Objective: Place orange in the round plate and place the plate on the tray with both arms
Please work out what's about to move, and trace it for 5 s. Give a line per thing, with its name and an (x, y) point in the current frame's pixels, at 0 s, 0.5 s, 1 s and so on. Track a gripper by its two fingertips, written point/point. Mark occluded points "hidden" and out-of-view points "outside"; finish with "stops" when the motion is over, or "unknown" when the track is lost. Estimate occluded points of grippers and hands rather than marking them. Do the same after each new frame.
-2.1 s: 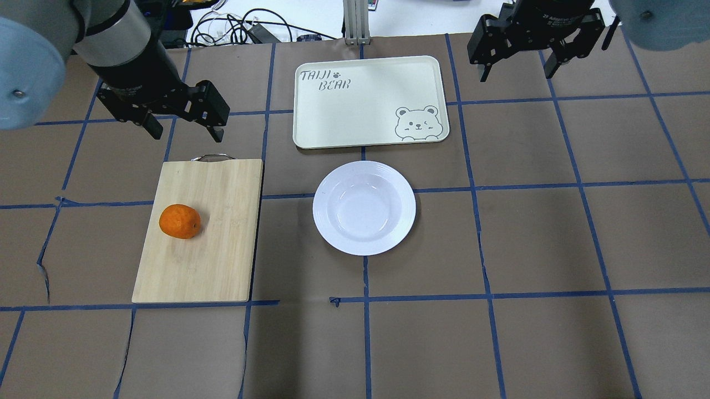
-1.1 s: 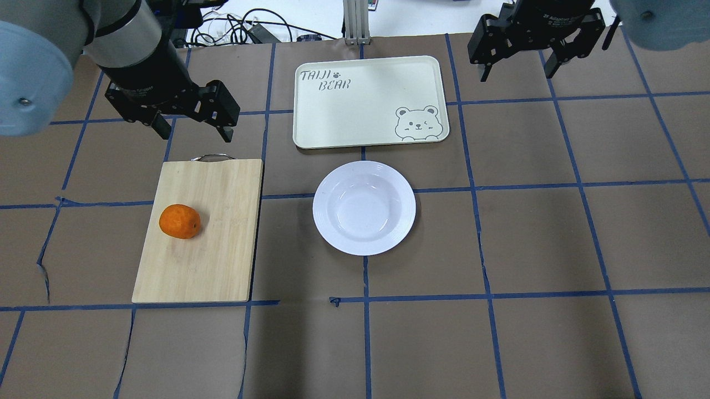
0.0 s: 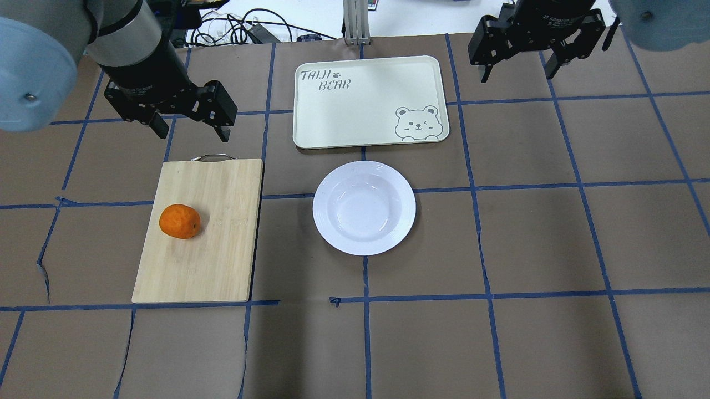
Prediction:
orange: (180, 222) (180, 222) (180, 222) (180, 222) (180, 221) (185, 213) (221, 194) (303, 194) (356, 209) (361, 211) (366, 212)
robot's left gripper: (164, 135)/(220, 139) (166, 151)/(216, 158) (162, 191)/(202, 200) (164, 207)/(201, 216) (165, 215)/(200, 224) (171, 214)/(199, 220) (207, 189)/(238, 189) (289, 196)/(321, 191) (339, 209)/(371, 203) (349, 209)/(379, 202) (341, 193)/(381, 185)

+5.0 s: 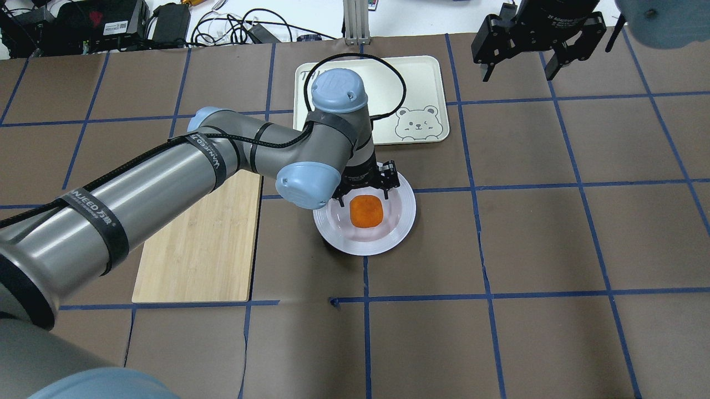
orange: (366, 212) (366, 212) (366, 212) (366, 212) (366, 212) (366, 212) (365, 212) (363, 212) (364, 211) (365, 203) (360, 183)
white round plate: (364, 207) (364, 207) (364, 207) (364, 207) (364, 207) (364, 207) (364, 207) (362, 207) (363, 207) (365, 199) (369, 183)
robot's left gripper: (342, 195)/(382, 187) (319, 163)/(366, 155) (290, 151)/(345, 146) (230, 147)/(287, 147) (182, 137)/(240, 136) (181, 137)/(238, 135) stops
robot's right gripper: (486, 77)/(545, 76) (469, 99)/(520, 105) (429, 161)/(468, 169) (396, 189)/(432, 197) (390, 200)/(425, 207) (386, 206)/(418, 212) (386, 208)/(414, 214) (391, 210)/(407, 214) (395, 209)/(403, 211) (396, 207)/(400, 208) (397, 184)/(400, 185)

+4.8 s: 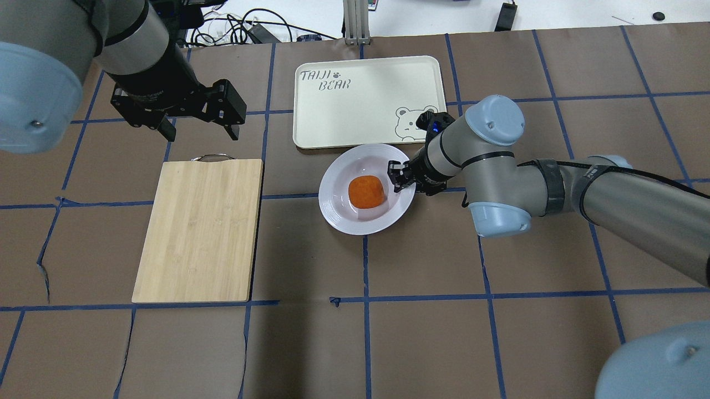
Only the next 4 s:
orange: (366, 192) (352, 166) (352, 131) (356, 96) (355, 88) (354, 90) (354, 91) (356, 96) (356, 98)
white round plate: (367, 188) (371, 169) (371, 134) (372, 99) stops
robot's right gripper: (397, 194)/(400, 194) (399, 169)/(401, 169) (399, 142)/(401, 143) (402, 96)/(404, 98) (397, 91)/(398, 92) (396, 94)/(398, 96) (402, 86)/(414, 94) (438, 74)/(474, 82) (466, 71)/(514, 73)

